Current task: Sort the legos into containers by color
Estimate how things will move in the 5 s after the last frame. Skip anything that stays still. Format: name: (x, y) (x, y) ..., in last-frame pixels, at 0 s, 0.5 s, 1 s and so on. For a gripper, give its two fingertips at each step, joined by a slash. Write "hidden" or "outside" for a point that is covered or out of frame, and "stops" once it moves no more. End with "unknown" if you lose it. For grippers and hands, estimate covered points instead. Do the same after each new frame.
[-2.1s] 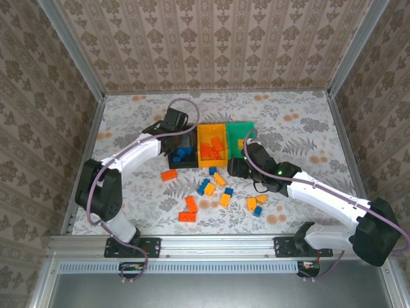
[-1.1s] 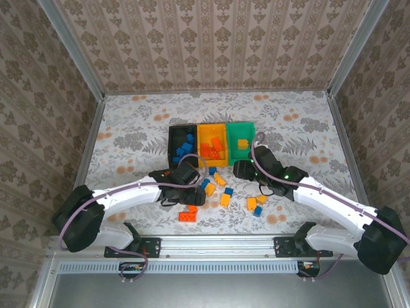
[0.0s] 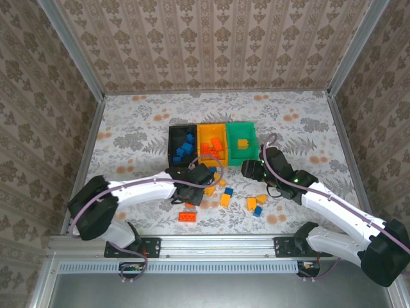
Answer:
red-orange lego brick: (191, 201) hidden hidden hidden (217, 142) stops
yellow lego brick: (225, 200) (225, 200) (225, 200) (225, 200) (225, 201) hidden hidden hidden hidden (241, 139) (241, 139)
robot's left gripper: (189, 196)/(196, 198) (202, 141)/(209, 142) (211, 138)/(221, 140) (203, 136)/(224, 140) (176, 170)/(198, 173) (164, 180)/(186, 181) (162, 182)/(184, 183) (162, 184)/(184, 184) (162, 186)/(184, 187) (162, 189)/(184, 189) (161, 189)/(182, 189)
robot's right gripper: (245, 165)/(260, 167) (246, 165)/(261, 167) (249, 169)/(264, 171) (235, 185)/(250, 184) (219, 200)/(234, 196) (223, 199)/(230, 197) (235, 179)/(242, 178) (238, 141)/(245, 142) (242, 148)/(257, 150) (256, 190)/(271, 195) (260, 201)/(269, 204)

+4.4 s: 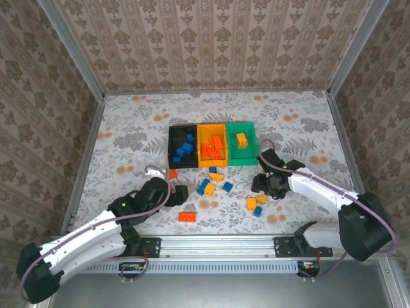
small yellow curved lego: (261, 199) (262, 201) (254, 184) (245, 167) (238, 153) stops
red-orange studded lego brick: (187, 217) (187, 217) (187, 217) (187, 217) (187, 217) hidden hidden hidden hidden hidden (213, 151)
robot's left gripper: (162, 188)/(184, 188) (161, 189)/(182, 188) (161, 189)/(182, 188) (160, 191)/(181, 190) (161, 193)/(182, 193) (174, 208)/(196, 216) (178, 212)/(198, 220) (182, 212)/(197, 218) (184, 172)/(199, 175) (204, 141)/(217, 144) (206, 135)/(227, 140)
robot's right gripper: (256, 189)/(272, 192) (258, 200)/(270, 204) (254, 181)/(261, 183) (237, 146)/(244, 146) (233, 141)/(248, 142) (243, 161)/(259, 162) (247, 153)/(264, 155) (249, 152)/(266, 155) (249, 154)/(266, 157) (250, 156)/(266, 159) (250, 171)/(267, 174)

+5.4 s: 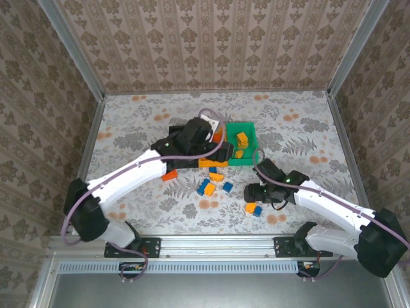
yellow lego brick: (250, 206) hidden hidden hidden hidden (239, 148) stops
robot's left gripper: (207, 140)/(229, 148) (185, 171)/(207, 176) (180, 173)/(202, 177) (177, 175)/(199, 178) (168, 180)/(190, 182) (170, 183)/(191, 185) (156, 181)/(179, 180) (157, 179)/(179, 176) (158, 177)/(173, 174) (161, 177)/(174, 175) (196, 148)/(210, 148)
robot's right gripper: (248, 196)/(265, 196) (246, 209)/(263, 206) (251, 204)/(266, 201) (252, 202)/(261, 200) (239, 150)/(248, 150) (233, 139)/(248, 142) (236, 141)/(252, 145) (238, 139)/(254, 143) (239, 140)/(254, 144) (241, 141)/(256, 145) (247, 155)/(262, 159)

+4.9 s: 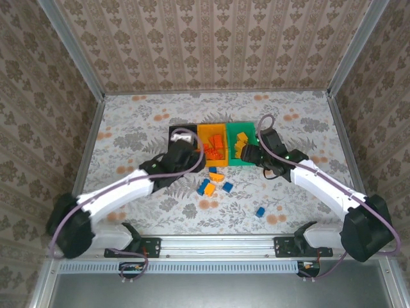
small blue lego: (260, 212) (260, 212) (260, 212) (259, 213) hidden hidden hidden (177, 151) (179, 151) (179, 151) hidden
robot's left gripper: (186, 156)/(201, 156) (206, 137)/(221, 139) (205, 137)/(227, 140) (187, 165)/(209, 169) (176, 174)/(198, 177) (162, 179)/(184, 179) (156, 187)/(178, 186) (160, 188)/(182, 188) (189, 180)/(208, 183) (185, 183)/(200, 184) (177, 183)/(196, 185)
robot's right gripper: (245, 153)/(261, 157) (250, 160)/(266, 164) (251, 181)/(268, 184) (249, 213)/(265, 213) (254, 215)/(263, 215) (227, 176)/(234, 176) (186, 138)/(193, 138) (178, 133)/(192, 133) (212, 144)/(226, 145) (224, 144)/(238, 146) (225, 143)/(239, 145)

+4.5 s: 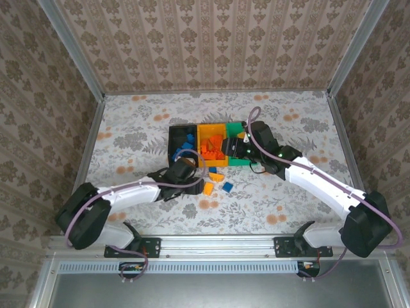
long blue lego: hidden hidden hidden (188, 173) hidden hidden (178, 142) stops
square blue lego: (227, 187) (227, 187) (227, 187) (227, 187) (227, 187) hidden hidden hidden hidden hidden (190, 146)
robot's left gripper: (185, 183)/(200, 184) (178, 183)/(197, 185) (186, 183)/(196, 185) (185, 176)/(190, 176) (183, 138)/(188, 138) (176, 127)/(198, 127) (168, 160)/(191, 161) (158, 174)/(181, 172) (153, 186)/(175, 183) (154, 190)/(175, 187) (164, 189)/(186, 189)
robot's right gripper: (224, 144)/(238, 146) (225, 143)/(239, 145) (229, 139)/(243, 142) (231, 141)/(245, 144) (233, 149)/(247, 152) (225, 171)/(240, 172) (220, 184)/(234, 183) (227, 185)/(235, 184) (199, 157)/(208, 155) (179, 140)/(189, 138) (188, 139)/(202, 137)

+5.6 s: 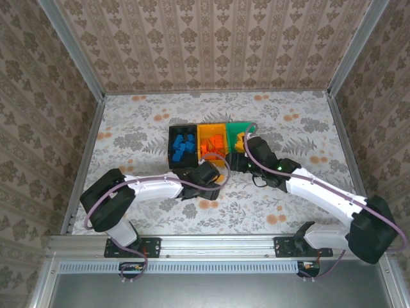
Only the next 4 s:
yellow half-round lego: (217, 177) (217, 177) (217, 177) (217, 177) (217, 177) (217, 177) hidden hidden (202, 179)
robot's left gripper: (199, 185)/(214, 190) (204, 187)/(210, 189) (216, 163)/(222, 165) (240, 138)/(246, 140) (236, 133)/(254, 138) (205, 143)/(227, 148) (168, 178)/(189, 178) (161, 183)/(183, 181) (159, 184)/(180, 182)
robot's right gripper: (228, 158)/(244, 159) (235, 158)/(250, 159) (247, 163)/(262, 166) (256, 166)/(271, 170) (255, 166)/(270, 170) (232, 178)/(247, 177) (210, 178)/(226, 176) (206, 175)/(218, 173) (204, 182)/(217, 178)

